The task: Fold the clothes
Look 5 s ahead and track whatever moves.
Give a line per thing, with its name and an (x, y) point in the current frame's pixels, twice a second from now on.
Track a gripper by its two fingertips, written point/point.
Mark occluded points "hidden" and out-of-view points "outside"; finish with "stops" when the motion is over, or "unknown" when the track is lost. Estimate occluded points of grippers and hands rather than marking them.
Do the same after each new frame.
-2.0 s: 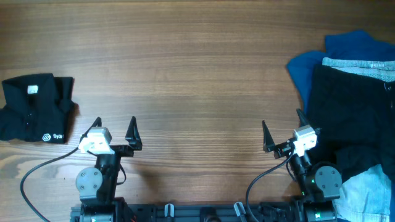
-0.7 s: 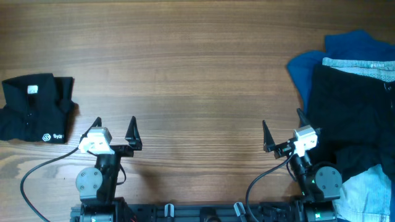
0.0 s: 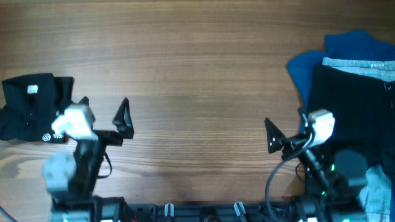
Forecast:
black shorts: (353, 120) (353, 120) (352, 123) (336, 111) (297, 113) (283, 116) (269, 114) (201, 106) (191, 105) (172, 99) (150, 88)
robot's left gripper: (89, 99)/(126, 100) (112, 80)/(142, 76) (115, 79)/(144, 76) (118, 79)/(144, 77) (114, 72)/(143, 71) (171, 82)/(195, 86) (184, 97)/(196, 100) (114, 81)/(118, 80) (147, 65)/(161, 67) (149, 67)/(149, 67) (97, 69)/(102, 67)
robot's right gripper: (266, 121)/(297, 110) (284, 80)/(310, 91) (313, 86)/(322, 94) (322, 78)/(322, 78) (183, 86)/(206, 75) (261, 69)/(289, 73) (252, 79)/(281, 86) (258, 81)/(288, 88) (248, 81)/(277, 89) (246, 88)/(275, 96) (228, 74)/(246, 78)

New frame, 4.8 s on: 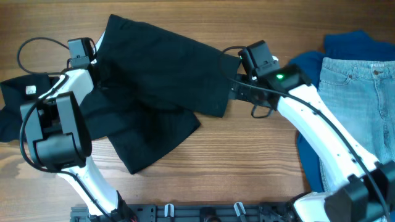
black shorts: (146, 89) (155, 87) (165, 84) (169, 83) (172, 85) (187, 93) (196, 97) (196, 97) (196, 97) (196, 97) (190, 94)
robot's left gripper: (100, 72)/(101, 71) (83, 56)/(96, 51) (96, 65)/(111, 61) (98, 78)/(115, 73) (98, 84)/(117, 78) (98, 84)/(117, 78) (102, 84)/(121, 80) (121, 86)/(137, 84) (120, 84)/(137, 82) (122, 85)/(138, 84) (139, 87)/(139, 87)
robot's right gripper: (235, 90)/(263, 96) (235, 56)/(251, 64) (261, 24)/(268, 29) (235, 83)/(250, 89) (205, 143)/(221, 137) (239, 143)/(239, 143) (259, 110)/(283, 115) (236, 105)/(264, 107) (236, 109)/(264, 114) (236, 91)/(264, 95) (238, 90)/(267, 95)

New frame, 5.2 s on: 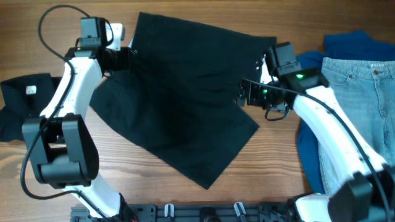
black shorts: (187, 93) (187, 93) (187, 94) (187, 95) (188, 95) (193, 95) (215, 93) stops
robot's left gripper: (126, 60)/(126, 60) (112, 61)/(120, 61) (138, 76)/(149, 77) (148, 91)/(159, 93) (147, 88)/(161, 90) (149, 91)/(159, 92) (142, 81)/(160, 83) (151, 74)/(164, 75) (143, 69)/(147, 69) (150, 71)/(158, 70) (147, 67)/(154, 65)
robot's right gripper: (237, 99)/(265, 104) (233, 125)/(259, 130) (247, 84)/(268, 92) (254, 100)/(254, 100) (270, 69)/(274, 72) (234, 129)/(236, 129) (283, 93)/(287, 95) (271, 80)/(277, 83) (267, 80)/(274, 82) stops

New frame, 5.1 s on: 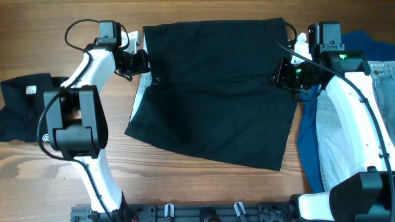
black shorts: (215, 93) (206, 90) (197, 87) (192, 86) (191, 86) (189, 85) (189, 83) (189, 88) (185, 91) (181, 86) (180, 84)
robot's left gripper: (147, 67)/(155, 66) (157, 69)/(157, 69) (139, 58)/(139, 58) (109, 72)/(115, 70) (87, 102)/(99, 95) (96, 129)/(108, 121) (117, 144)/(118, 144) (101, 124)/(101, 124) (94, 116)/(94, 116) (92, 75)/(97, 72) (87, 103)/(99, 95)
robot's right gripper: (268, 80)/(275, 82) (269, 80)/(276, 82) (269, 80)/(276, 82) (264, 107)/(274, 111) (247, 159)/(257, 163) (252, 152)/(253, 152) (253, 151)/(253, 151) (269, 130)/(270, 130) (274, 83)/(274, 83) (244, 44)/(253, 47) (260, 73)/(278, 78)

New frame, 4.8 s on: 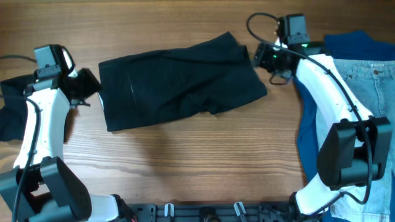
black shorts: (180, 84) (180, 84) (180, 85) (179, 85) (179, 85) (174, 90) (178, 103) stops
robot's left gripper: (84, 92)/(98, 82) (114, 110)/(120, 106) (119, 110)/(119, 110) (109, 113)/(114, 109) (121, 122)/(125, 120) (107, 124)/(107, 124) (94, 126)/(99, 122) (99, 127)/(107, 122) (99, 127)/(110, 118) (80, 86)/(98, 77) (87, 86)/(103, 80)
robot's right gripper: (254, 60)/(274, 68) (256, 76)/(266, 79) (252, 89)/(262, 92) (252, 94)/(263, 97) (248, 79)/(268, 83) (247, 101)/(253, 103) (251, 103)/(269, 109) (232, 90)/(245, 94) (231, 59)/(246, 66) (240, 99)/(244, 100) (245, 109)/(249, 111)

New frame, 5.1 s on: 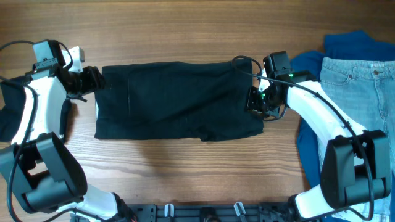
robot's left gripper: (89, 86)/(105, 81) (90, 86)/(109, 79) (87, 80)/(109, 72) (103, 70)/(118, 67) (113, 68)/(113, 68) (110, 71)/(110, 71) (100, 82)/(101, 82) (92, 73)/(106, 67) (108, 72)/(108, 72) (99, 75)/(99, 75) (94, 79)/(94, 79)
robot's right gripper: (245, 109)/(249, 111) (240, 108)/(251, 112) (238, 108)/(252, 112) (237, 107)/(253, 112) (238, 108)/(253, 113) (237, 106)/(253, 112) (237, 106)/(253, 112) (237, 106)/(253, 112) (237, 107)/(253, 113) (249, 95)/(265, 101) (240, 67)/(255, 73)

